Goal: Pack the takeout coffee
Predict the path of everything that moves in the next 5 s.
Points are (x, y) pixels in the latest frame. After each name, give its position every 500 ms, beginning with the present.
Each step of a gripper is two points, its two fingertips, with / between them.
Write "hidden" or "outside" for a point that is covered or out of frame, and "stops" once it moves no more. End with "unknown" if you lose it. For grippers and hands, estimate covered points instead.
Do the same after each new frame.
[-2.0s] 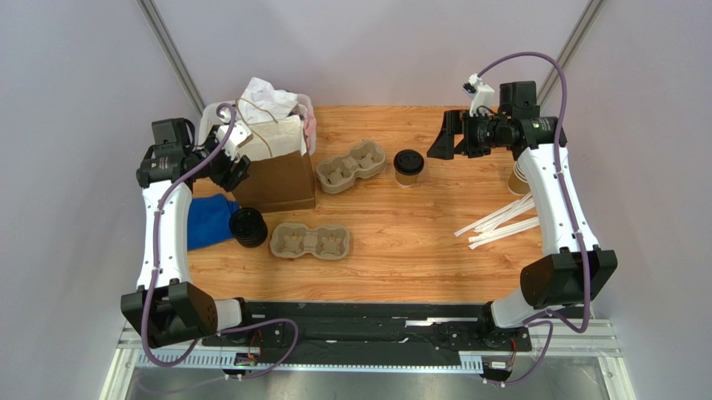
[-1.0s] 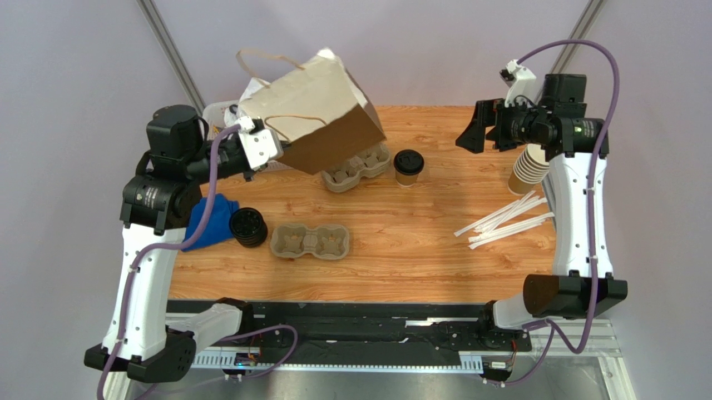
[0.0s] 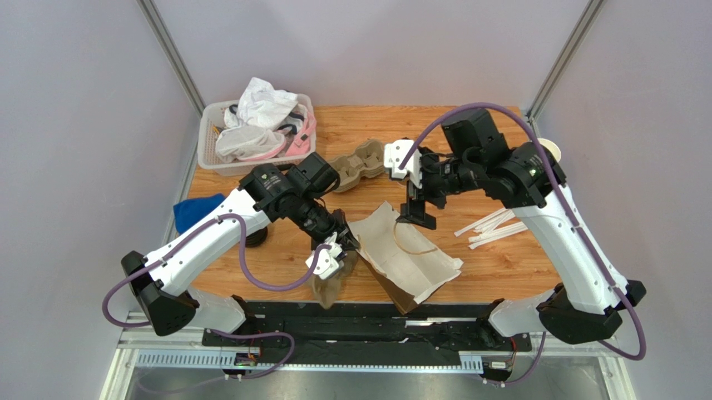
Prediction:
brown paper bag: (403, 256) (404, 260) (412, 259) (415, 263) (413, 267) (414, 265) (391, 255) (394, 243) (409, 243) (414, 249) (410, 249)
robot's left gripper: (359, 250)/(359, 250) (360, 245)/(360, 245) (371, 240)/(371, 240) (371, 244)/(371, 244) (371, 245)/(371, 245) (371, 244)/(371, 244) (367, 222)/(358, 236) (328, 177)/(335, 202) (337, 211)/(345, 224) (333, 234)/(339, 243) (332, 240)/(332, 240)
robot's right gripper: (400, 217)/(401, 175) (411, 207)/(416, 160) (397, 193)/(399, 154) (385, 208)/(380, 181) (388, 218)/(382, 195) (393, 216)/(390, 205) (401, 204)/(401, 204) (422, 194)/(422, 194) (430, 196)/(430, 196) stops

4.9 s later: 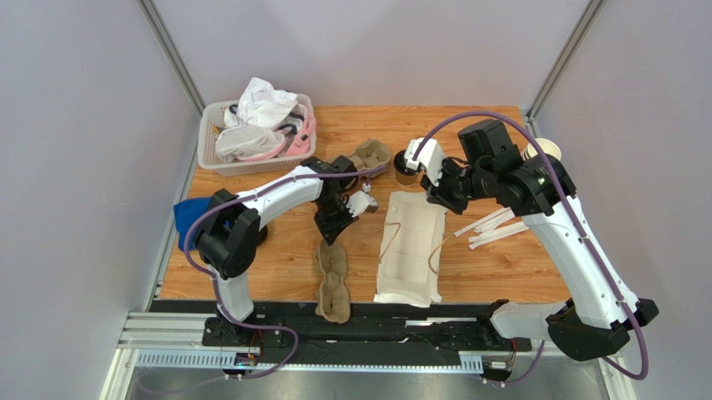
brown paper bag: (411, 249) (409, 251) (409, 251) (401, 242) (394, 228) (394, 225) (391, 236) (386, 258) (382, 268) (374, 271) (375, 271)
cardboard cup carrier: (333, 281) (330, 250) (326, 156) (349, 134) (401, 165) (385, 175) (393, 224) (392, 238) (381, 265) (376, 271) (377, 277)
robot's left gripper: (331, 244)/(331, 244) (329, 216)/(329, 216) (308, 131)/(308, 131) (301, 106)/(301, 106) (368, 131)/(368, 131) (367, 153)/(367, 153) (384, 208)/(384, 208) (392, 224)/(392, 224) (385, 247)/(385, 247) stops
robot's right gripper: (429, 200)/(429, 200) (429, 203)/(429, 203) (429, 203)/(429, 203) (425, 196)/(425, 196) (427, 183)/(427, 183) (427, 180)/(427, 180) (413, 190)/(413, 190) (404, 210)/(404, 210) (405, 219)/(405, 219) (402, 223)/(402, 223) (402, 227)/(402, 227)

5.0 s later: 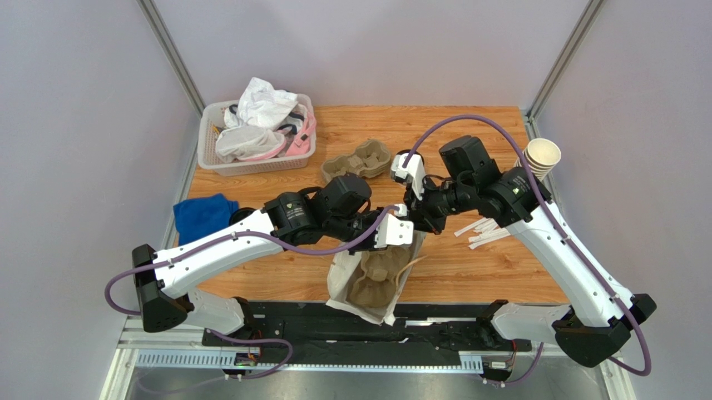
brown paper bag: (375, 271) (377, 274) (377, 276) (375, 277) (377, 265) (377, 252) stops
cardboard cup carrier: (377, 277) (376, 278) (374, 280) (370, 282) (373, 270) (376, 257) (378, 253) stops
robot's left gripper: (388, 246)/(388, 246) (391, 258)/(391, 258) (388, 252)/(387, 253) (392, 239)/(387, 258) (390, 227)/(385, 250) (369, 169)/(375, 206) (327, 135)/(347, 160) (333, 160)/(350, 184) (314, 147)/(333, 165) (322, 140)/(340, 155) (325, 140)/(342, 154)
robot's right gripper: (402, 227)/(402, 227) (398, 229)/(398, 229) (396, 229)/(396, 229) (396, 228)/(396, 228) (396, 219)/(396, 219) (395, 204)/(395, 204) (402, 218)/(407, 209) (412, 166)/(433, 145) (415, 149)/(439, 136) (405, 154)/(428, 140) (404, 161)/(426, 147)

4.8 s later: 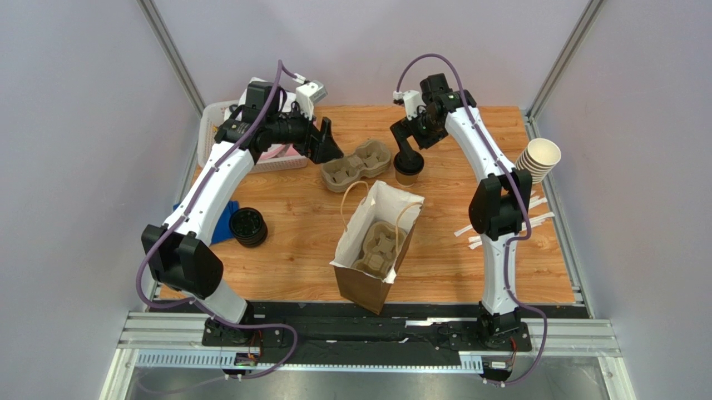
coffee cup with black lid: (408, 167) (408, 167) (408, 167) (408, 167) (411, 158) (419, 151) (431, 164) (433, 181) stops
robot's right gripper: (405, 159)/(426, 146) (399, 164)/(420, 150) (398, 167)/(417, 154) (400, 166)/(416, 154) (403, 160)/(419, 147) (414, 147)/(432, 133) (427, 158)/(444, 143) (424, 182)/(441, 169) stops

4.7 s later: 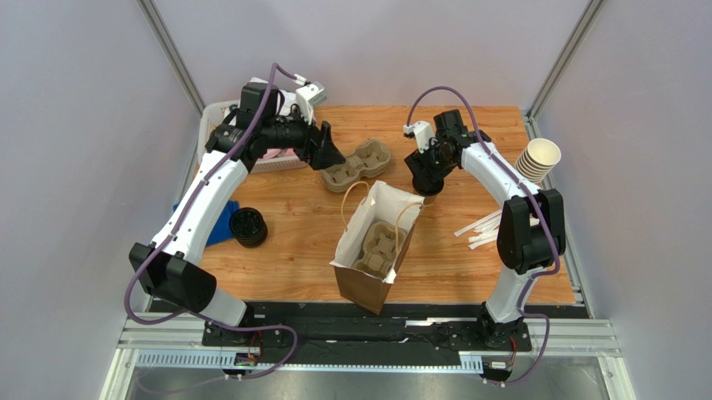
coffee cup with black lid: (427, 186) (430, 181) (432, 148) (403, 156) (383, 182) (375, 183) (387, 199) (392, 217) (387, 224) stops
robot's left gripper: (331, 144)/(346, 160) (331, 145)/(346, 160) (343, 154)/(357, 171) (355, 168)/(370, 181) (354, 176)/(368, 188) (349, 171)/(365, 183) (349, 172)/(365, 183) (356, 166)/(369, 179) (338, 178)/(353, 193) (324, 178)/(338, 195) (344, 195)/(354, 211)
robot's right gripper: (420, 186)/(437, 173) (423, 186)/(439, 174) (432, 136)/(452, 120) (404, 162)/(420, 137) (388, 190)/(398, 162) (381, 192)/(390, 161) (392, 209)/(402, 178) (394, 223)/(403, 195) (387, 227)/(395, 200) stops

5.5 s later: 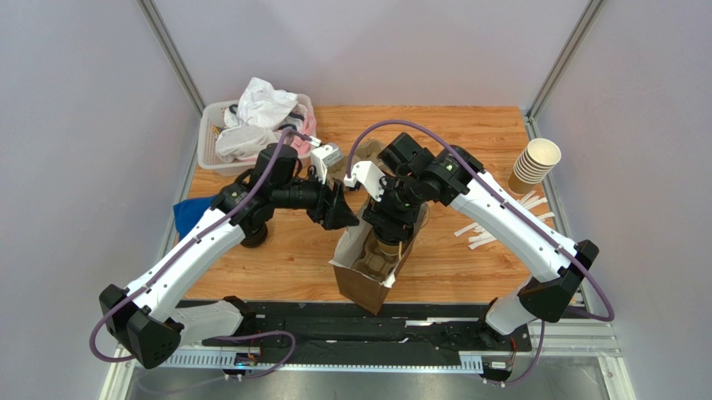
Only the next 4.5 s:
coffee cup with black lid: (389, 232) (403, 236) (405, 238) (404, 238) (405, 219) (408, 191) (408, 151) (366, 131) (329, 173) (306, 219)
robot's left gripper: (346, 210)/(359, 221) (358, 218)/(358, 218) (361, 235)/(361, 235) (366, 230)/(366, 230) (360, 217)/(368, 232) (359, 217)/(365, 227) (359, 211)/(369, 232) (316, 174)/(336, 197) (249, 172)/(278, 176) (237, 180)/(264, 175)
robot's right gripper: (387, 237)/(395, 212) (401, 244)/(411, 220) (404, 246)/(415, 221) (401, 245)/(413, 221) (408, 230)/(421, 203) (408, 202)/(425, 173) (417, 164)/(440, 136) (366, 137)/(385, 108) (325, 180)/(333, 153) (303, 226)/(307, 201)

